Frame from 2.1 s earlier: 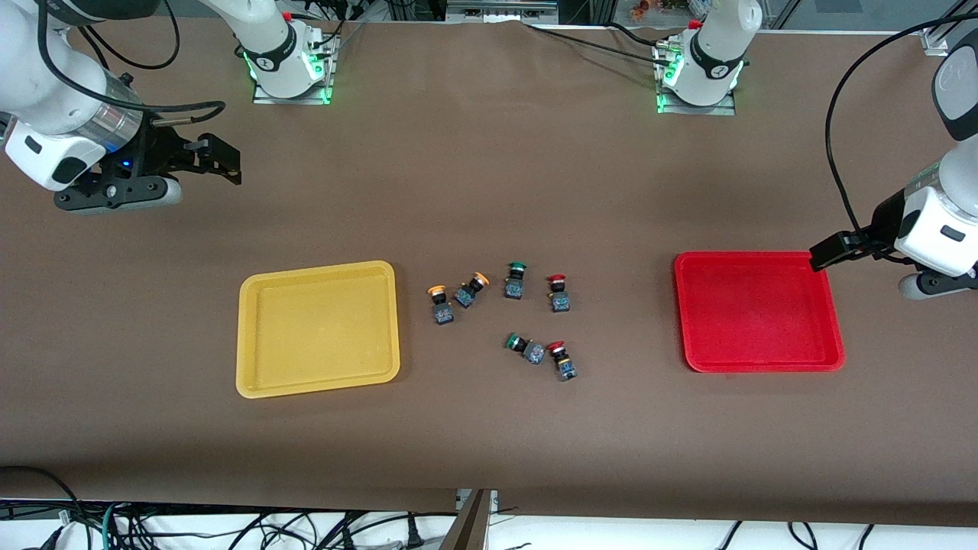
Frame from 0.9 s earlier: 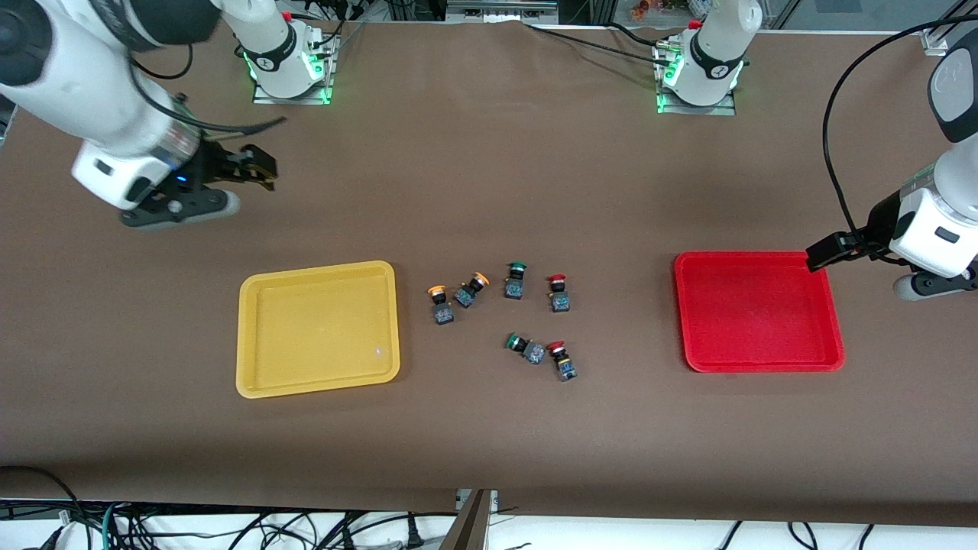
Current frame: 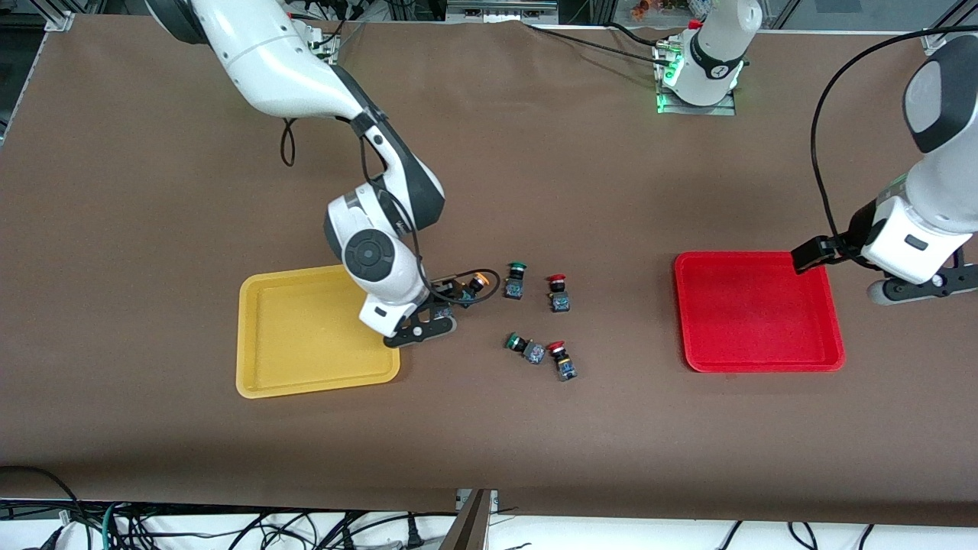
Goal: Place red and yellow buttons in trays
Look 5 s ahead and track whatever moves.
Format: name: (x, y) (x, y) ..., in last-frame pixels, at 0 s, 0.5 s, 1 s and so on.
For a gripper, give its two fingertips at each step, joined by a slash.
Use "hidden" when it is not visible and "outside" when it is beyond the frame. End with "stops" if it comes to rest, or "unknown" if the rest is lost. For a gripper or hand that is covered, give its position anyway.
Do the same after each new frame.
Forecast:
yellow push button: (440, 304) (440, 304) (440, 304) (440, 304) (440, 304) (437, 304) (399, 307) hidden hidden hidden hidden
yellow push button: (471, 289) (471, 289) (471, 289) (471, 289) (471, 289) (471, 289) (471, 289) (471, 289) (471, 289) (456, 293) (427, 300)
red push button: (558, 293) (558, 293) (558, 293) (558, 293) (558, 293) hidden hidden hidden (706, 300) hidden hidden
robot's left gripper: (796, 268)/(854, 258) (794, 269)/(852, 259) (795, 269)/(852, 259) (745, 274)/(795, 267) (582, 296)/(626, 292) (540, 294)/(580, 292) (542, 296)/(567, 294) (572, 303)/(589, 300) (710, 307)/(729, 307) (712, 291)/(728, 295) (714, 301)/(751, 311)
robot's right gripper: (410, 312)/(450, 301) (414, 314)/(452, 306) (419, 314)/(451, 311) (417, 312)/(451, 309) (415, 312)/(451, 309) (420, 312)/(445, 311) (396, 315)/(414, 314) (321, 340)/(342, 334) (377, 307)/(415, 313) (439, 292)/(469, 310) (458, 280)/(484, 297)

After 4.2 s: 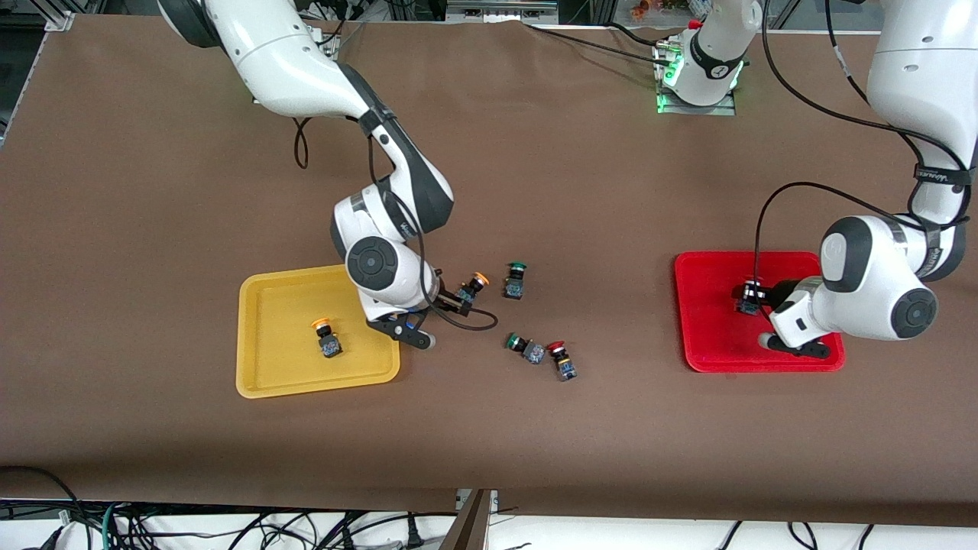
yellow push button: (471, 289) (442, 296) (412, 304) (383, 312) (374, 317) stops
red push button: (750, 296) hidden hidden hidden (712, 295) hidden (712, 295) hidden hidden hidden (712, 295)
red push button: (562, 361) (562, 361) (562, 361) (562, 361) (562, 361) (562, 361) (563, 361) (567, 361) (594, 352) (686, 322) (780, 301)
robot's left gripper: (734, 294)/(751, 297) (701, 291)/(727, 298) (706, 310)/(745, 314) (607, 298)/(648, 290) (557, 324)/(592, 306) (563, 365)/(594, 345) (552, 378)/(585, 359) (557, 376)/(568, 370) (582, 369)/(594, 362) (682, 331)/(697, 328) (783, 310)/(797, 312)
robot's right gripper: (424, 294)/(458, 308) (449, 286)/(477, 305) (464, 282)/(478, 290) (378, 302)/(393, 304) (361, 307)/(391, 310) (299, 298)/(347, 300) (206, 221)/(262, 218) (182, 196)/(239, 190) (172, 211)/(228, 206) (145, 205)/(202, 202) (146, 206)/(203, 203)

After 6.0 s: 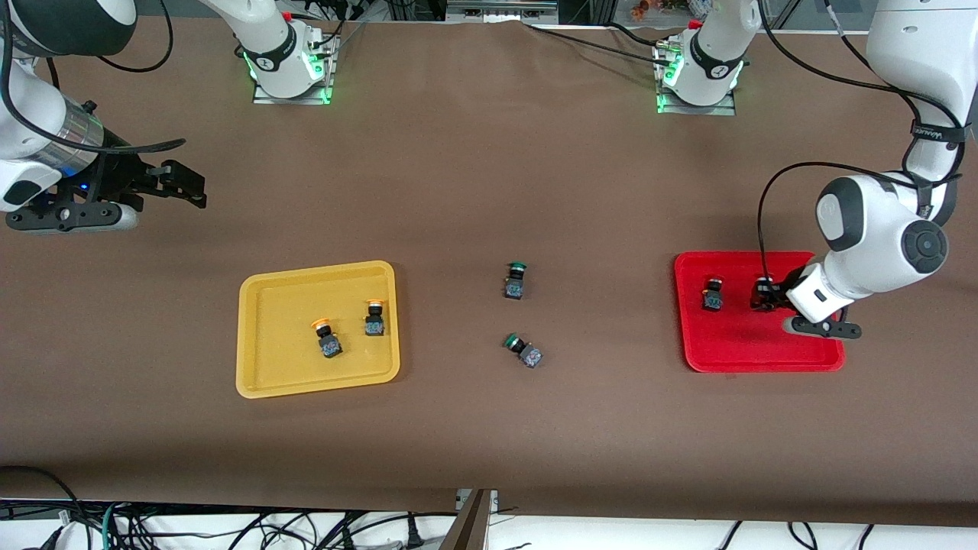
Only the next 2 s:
red push button: (763, 292) (743, 290) (732, 289) stops
robot's left gripper: (753, 304)/(768, 306) (730, 296)/(746, 298) (737, 300)/(777, 308) (805, 268)/(855, 279) (811, 244)/(867, 245)

